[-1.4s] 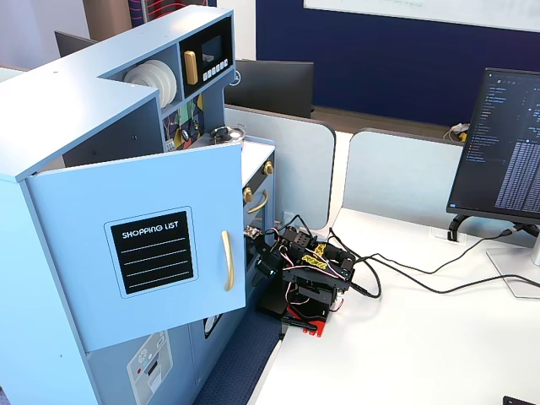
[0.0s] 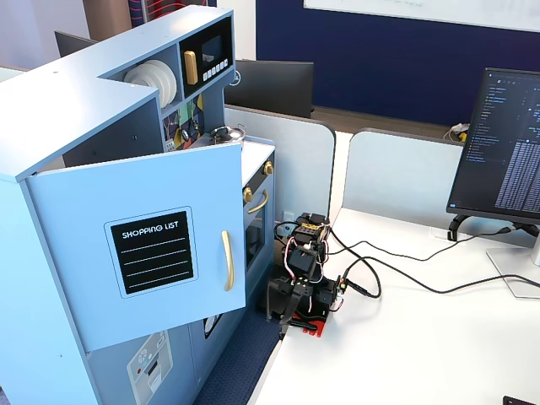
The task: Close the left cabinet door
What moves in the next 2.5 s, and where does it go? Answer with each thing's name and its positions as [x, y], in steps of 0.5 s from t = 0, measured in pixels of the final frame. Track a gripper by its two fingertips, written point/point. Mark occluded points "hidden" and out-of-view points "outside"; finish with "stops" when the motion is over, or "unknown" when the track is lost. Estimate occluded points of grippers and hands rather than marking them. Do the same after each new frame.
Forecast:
light blue cabinet door with shopping list: [147, 242] [147, 242] [143, 235] [116, 222] [110, 219] [110, 219]
black robot gripper: [268, 321]/[282, 333] [253, 330]/[264, 339] [223, 308]/[236, 325] [174, 264]/[180, 277] [205, 268]/[209, 274] [236, 278]/[240, 280]

